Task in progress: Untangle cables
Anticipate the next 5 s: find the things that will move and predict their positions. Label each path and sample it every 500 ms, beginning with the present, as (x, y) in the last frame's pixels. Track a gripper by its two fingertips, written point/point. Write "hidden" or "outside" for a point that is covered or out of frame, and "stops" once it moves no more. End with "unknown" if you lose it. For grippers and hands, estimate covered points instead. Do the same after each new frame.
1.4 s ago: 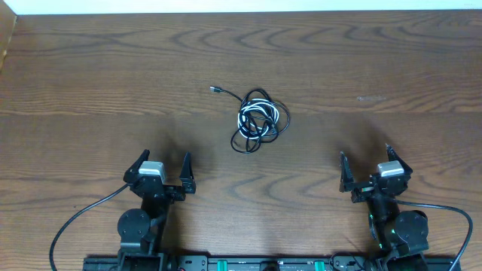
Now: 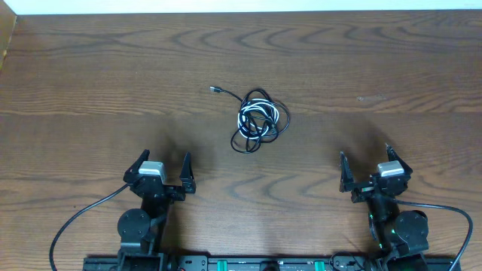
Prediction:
robot's left gripper: (150, 149)/(189, 155) (150, 149)/(189, 155) (144, 143)/(186, 149) (136, 138)/(182, 145) (176, 103)/(213, 108) (204, 95)/(218, 95) (217, 108)/(218, 108) (216, 112)/(227, 107) (215, 113)/(231, 107) (216, 112)/(229, 108) (213, 112)/(227, 108)
robot's right gripper: (343, 156)/(385, 148) (343, 156)/(385, 148) (343, 156)/(385, 148) (343, 156)/(385, 148) (343, 156)/(384, 148) (343, 156)/(384, 148) (343, 156)/(384, 148) (343, 156)/(384, 148) (344, 154)/(386, 146) (342, 150)/(387, 135) (322, 108)/(362, 90)

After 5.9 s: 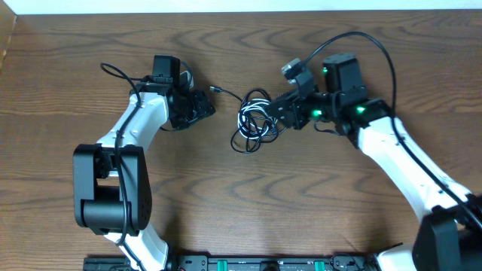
black cable: (256, 120) (256, 120) (260, 114) (272, 112) (277, 113) (278, 113) (278, 113) (276, 112) (268, 105) (260, 100) (259, 103)
white cable: (258, 118) (258, 118) (262, 115) (275, 113) (280, 113) (281, 113) (281, 113) (281, 112) (270, 100) (260, 91) (257, 94)
robot's left gripper: (199, 113)/(215, 106) (199, 113)/(215, 106) (199, 113)/(215, 106) (207, 114)/(221, 108) (210, 113)/(224, 108) (210, 113)/(224, 108) (210, 113)/(224, 108) (209, 113)/(224, 108) (209, 113)/(224, 108) (213, 111)/(228, 107) (229, 107)/(235, 107)
robot's right gripper: (263, 110)/(275, 101) (254, 121)/(265, 114) (270, 112)/(270, 112) (298, 120)/(298, 120) (303, 119)/(324, 120) (286, 79)/(308, 81) (264, 96)/(278, 98) (264, 106)/(275, 108) (256, 102)/(256, 102) (249, 86)/(249, 86) (245, 93)/(245, 93)

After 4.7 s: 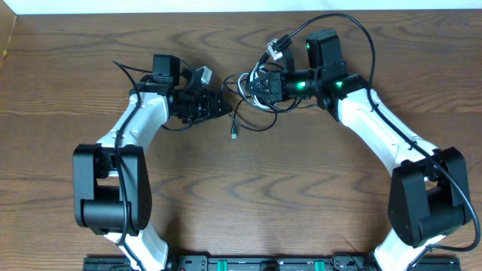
black cable: (259, 100) (258, 106) (254, 115) (249, 126) (255, 125) (251, 123) (252, 123) (255, 122) (260, 121) stops
white cable: (257, 90) (256, 96) (257, 103) (266, 112) (276, 110) (278, 111) stops
robot's left gripper: (222, 108)/(232, 107) (232, 107)/(236, 107) (217, 110)/(218, 110) (198, 113)/(199, 112) (194, 113)/(195, 112) (179, 114)/(180, 114) (174, 116)/(176, 114) (196, 109)/(214, 103) (235, 111)/(252, 113) (251, 116)/(262, 118) (243, 115)/(251, 115)
robot's right gripper: (248, 88)/(248, 88) (238, 99)/(238, 99) (254, 102)/(254, 102) (280, 104)/(281, 104) (311, 108)/(312, 108) (340, 120)/(340, 120) (339, 120)/(350, 122) (302, 103)/(315, 106) (290, 106)/(304, 108) (284, 104)/(291, 104) (281, 104)/(292, 105)

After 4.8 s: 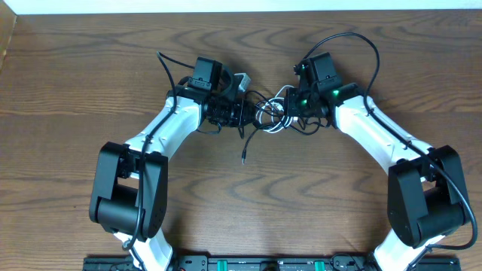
black cable: (263, 120) (263, 120) (263, 120) (263, 120) (263, 120) (263, 120) (263, 120) (261, 118) (258, 115) (256, 117) (251, 118)
white cable: (279, 113) (278, 114) (279, 116) (279, 117) (279, 117) (279, 117) (279, 117) (280, 119) (281, 122) (276, 116) (274, 104)
robot's left gripper: (254, 116)/(255, 116) (232, 114)/(256, 115) (213, 113)/(244, 114) (206, 113)/(238, 113) (206, 112)/(238, 113) (206, 112)/(238, 113) (203, 90)/(239, 89) (241, 98)/(274, 93) (256, 111)/(257, 110) (236, 115)/(237, 115) (232, 115)/(233, 115)
robot's right gripper: (286, 104)/(287, 104) (275, 104)/(307, 106) (289, 107)/(323, 108) (294, 82)/(318, 80) (290, 95)/(302, 94) (289, 106)/(295, 106) (289, 107)/(289, 107) (289, 107)/(289, 107) (285, 108)/(285, 108) (278, 86)/(278, 86) (277, 62)/(277, 62)

